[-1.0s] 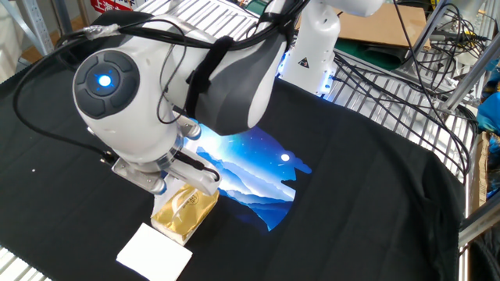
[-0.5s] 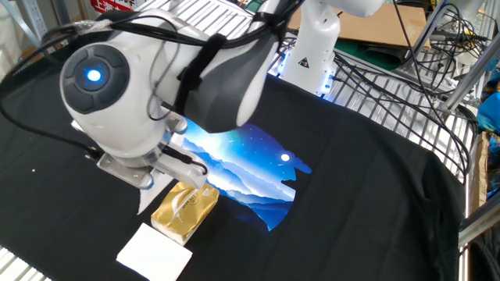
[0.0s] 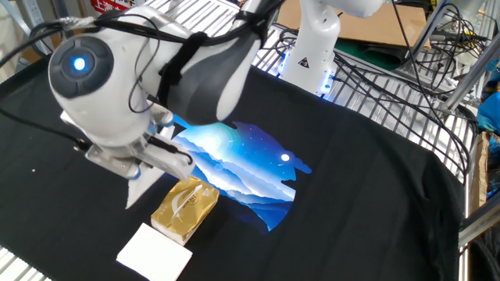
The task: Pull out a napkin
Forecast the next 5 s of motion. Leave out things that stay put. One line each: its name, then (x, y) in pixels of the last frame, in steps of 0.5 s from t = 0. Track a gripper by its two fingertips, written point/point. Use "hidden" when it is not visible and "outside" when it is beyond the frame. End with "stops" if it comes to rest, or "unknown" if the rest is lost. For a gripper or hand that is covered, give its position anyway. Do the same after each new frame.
white paper napkin: (148, 169) (135, 165) (132, 166) (130, 166) (126, 167) (122, 161) (117, 154) (117, 155) (116, 155) stops
gripper: (151, 164)/(151, 164) (139, 159)/(139, 159) (134, 159)/(134, 159) (133, 160)/(133, 160) (131, 157)/(131, 157) (122, 145)/(122, 145) (121, 141)/(121, 141) stops

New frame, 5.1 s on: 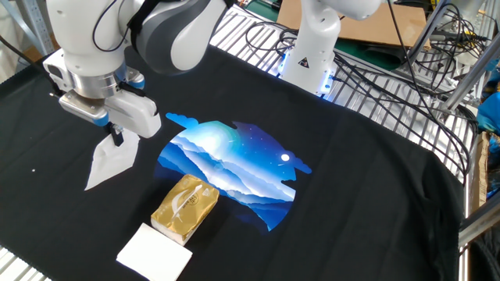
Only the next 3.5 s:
white paper napkin: (112, 156) (112, 156) (112, 156) (112, 156) (112, 156) (112, 161) (118, 189) (122, 202)

